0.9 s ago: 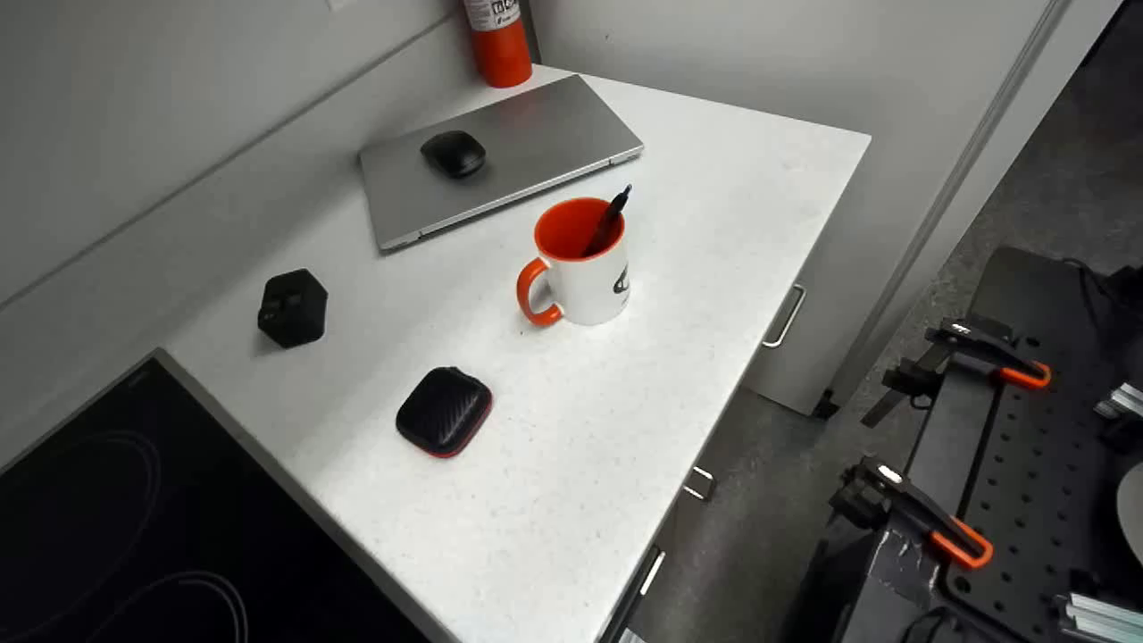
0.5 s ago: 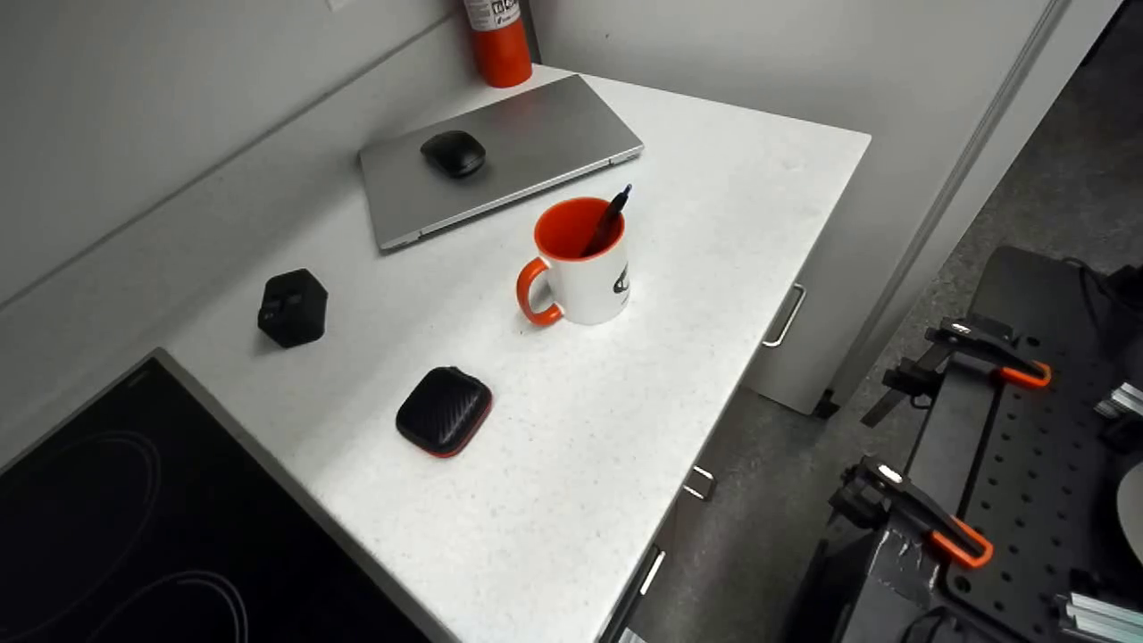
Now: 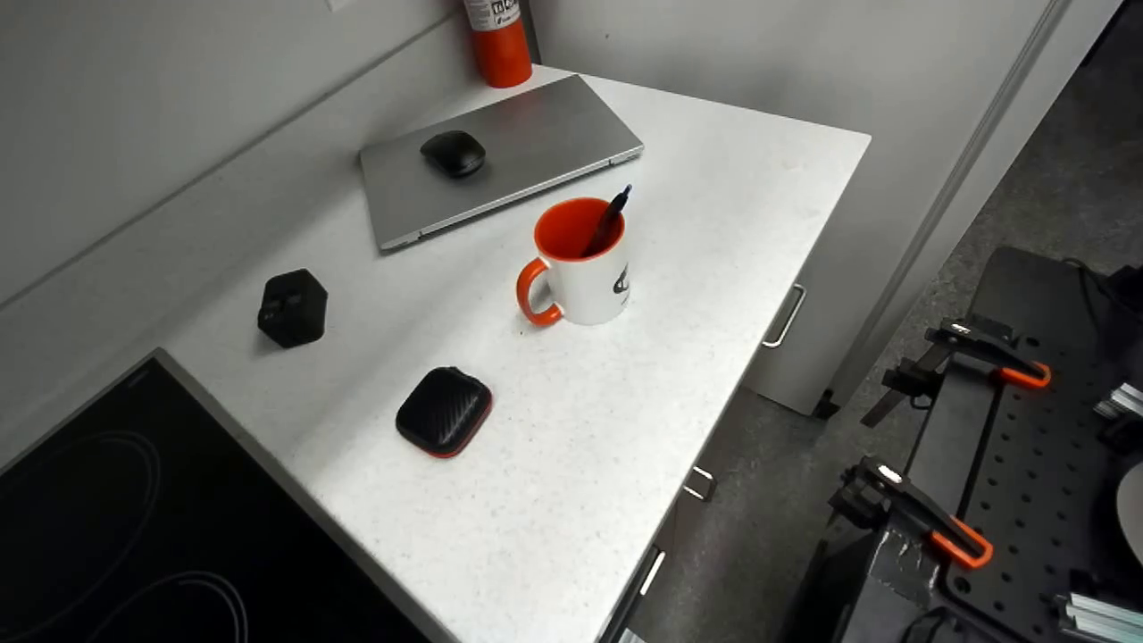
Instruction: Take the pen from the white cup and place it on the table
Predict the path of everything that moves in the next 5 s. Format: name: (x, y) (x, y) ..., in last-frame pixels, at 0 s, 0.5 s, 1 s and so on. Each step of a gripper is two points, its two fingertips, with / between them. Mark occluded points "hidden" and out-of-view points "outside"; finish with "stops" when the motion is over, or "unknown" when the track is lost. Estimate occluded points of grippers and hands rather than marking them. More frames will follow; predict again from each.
black pen: (595, 241) (595, 241) (595, 241) (595, 241) (595, 241) (595, 241) (590, 241) (580, 191) (626, 135) (668, 155) (680, 180)
gripper: outside outside/(759, 34) (736, 64)/(698, 91) (683, 153)/(632, 167) (653, 193)/(598, 199) (638, 210)/(610, 214) (627, 212)/(620, 213) (617, 143)/(610, 142) (698, 93)/(691, 91) (714, 129)/(708, 130) (728, 196)/(721, 199)

